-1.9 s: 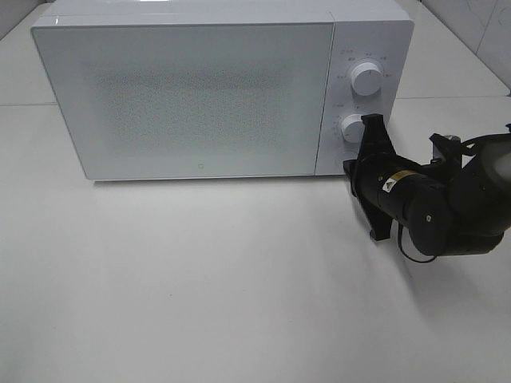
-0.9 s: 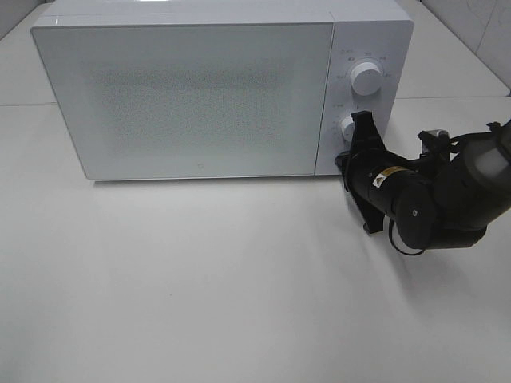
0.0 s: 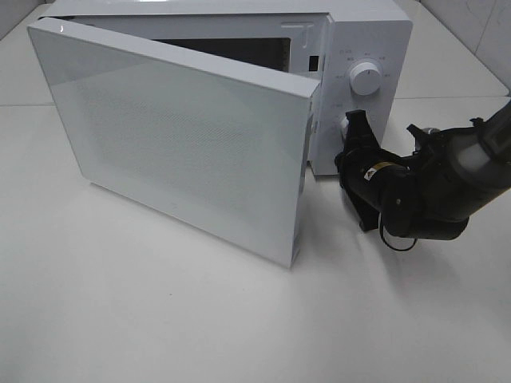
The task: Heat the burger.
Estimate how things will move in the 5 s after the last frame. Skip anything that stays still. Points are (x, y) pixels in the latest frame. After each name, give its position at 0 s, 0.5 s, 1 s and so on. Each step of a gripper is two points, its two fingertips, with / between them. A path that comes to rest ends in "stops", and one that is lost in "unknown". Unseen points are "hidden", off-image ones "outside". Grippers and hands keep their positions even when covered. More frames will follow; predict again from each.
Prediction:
white microwave door: (177, 140) (127, 171) (110, 180) (101, 184) stops
right gripper: (339, 156)/(340, 164) (339, 156)/(340, 164) (341, 158)/(342, 165) (343, 160)/(345, 168) (349, 185)/(351, 195) (355, 209)/(356, 222) (375, 247)/(382, 255) (386, 212)/(400, 218) (359, 182)/(378, 184) (309, 156)/(329, 154) (258, 130)/(280, 124)

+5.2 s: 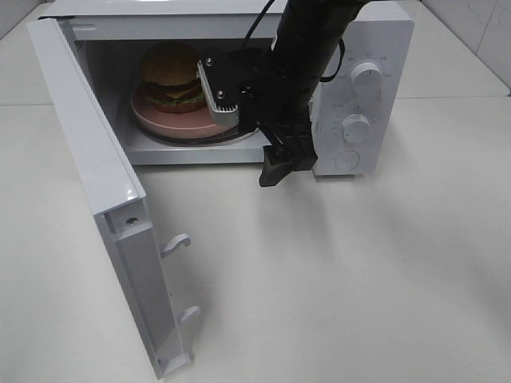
right gripper: (238, 120)/(260, 112) (214, 119)/(241, 101) (201, 118)/(229, 99) (198, 117)/(224, 98) (197, 115)/(221, 97) (204, 117)/(225, 96) (212, 120)/(232, 94) (217, 120)/(235, 95) (217, 121)/(233, 99) (215, 121)/(229, 102) (213, 121)/(226, 105)

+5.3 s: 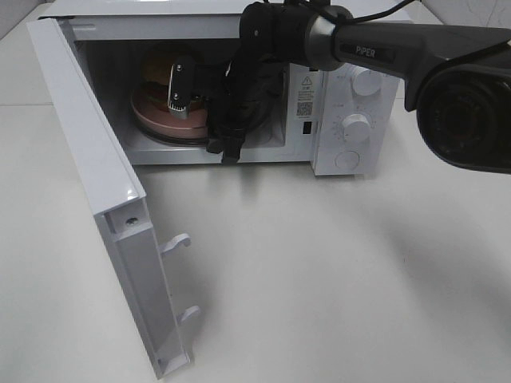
pink plate: (192, 102) (203, 104) (214, 106) (218, 111) (219, 117) (217, 119) (211, 109) (215, 122) (228, 124) (257, 125) (291, 139)
burger: (175, 77) (188, 78) (200, 79) (205, 83) (205, 89) (202, 91) (198, 81) (200, 87) (212, 86) (243, 81) (276, 90)
right gripper: (212, 121)/(224, 107) (212, 124)/(223, 111) (212, 127)/(222, 115) (214, 131)/(223, 120) (216, 137)/(225, 126) (217, 142)/(225, 131) (220, 137)/(228, 126) (232, 153)/(240, 141) (251, 156)/(258, 145) (283, 162)/(290, 150) (316, 194)/(320, 180)

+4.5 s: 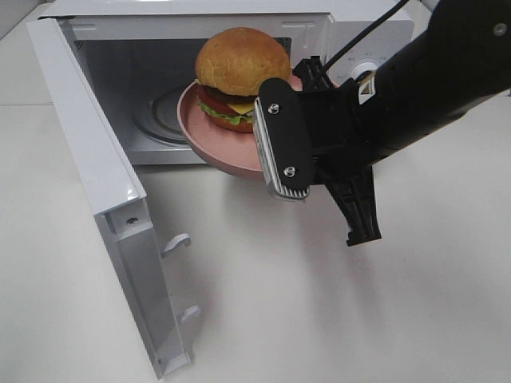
pink plate: (257, 125) (291, 139) (325, 153) (366, 175) (415, 183) (465, 195) (509, 176) hidden hidden hidden hidden
burger: (243, 81) (276, 90) (310, 99) (351, 117) (401, 130) (455, 149) (503, 136) hidden hidden hidden hidden
right gripper: (283, 162)/(290, 150) (316, 194)/(320, 180) (350, 226)/(349, 209) (390, 255)/(386, 236) (425, 261)/(426, 241) (477, 270)/(478, 251) outside outside outside outside outside

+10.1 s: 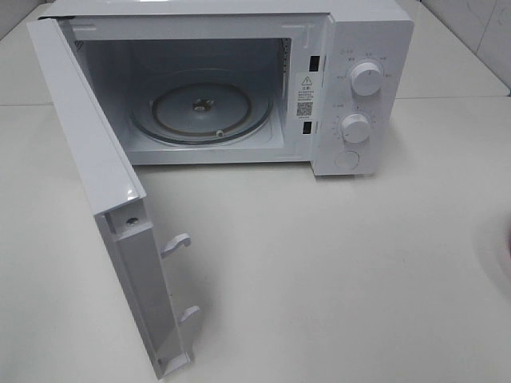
white microwave door: (101, 184) (101, 184) (101, 184) (101, 184) (101, 184) (101, 184) (101, 184) (110, 180) (123, 176) (146, 156) (175, 124)
left gripper: outside outside outside outside outside outside outside outside (67, 114)/(69, 123) (75, 111)/(78, 120) (89, 105)/(92, 114)

